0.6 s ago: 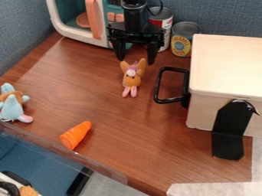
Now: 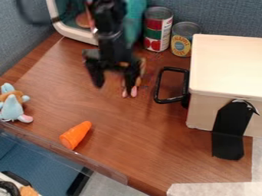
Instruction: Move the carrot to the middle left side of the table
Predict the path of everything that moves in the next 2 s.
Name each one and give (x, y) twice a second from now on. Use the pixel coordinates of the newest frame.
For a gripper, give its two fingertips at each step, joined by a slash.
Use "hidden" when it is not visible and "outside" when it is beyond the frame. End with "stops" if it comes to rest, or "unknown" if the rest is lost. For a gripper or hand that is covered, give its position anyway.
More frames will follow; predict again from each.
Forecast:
orange toy carrot: (75, 135) (75, 135) (75, 135) (67, 111) (59, 87)
black robot gripper: (99, 88)/(129, 92) (75, 120)/(104, 129) (61, 133)/(90, 144) (55, 110)/(80, 117) (49, 87)/(70, 90)

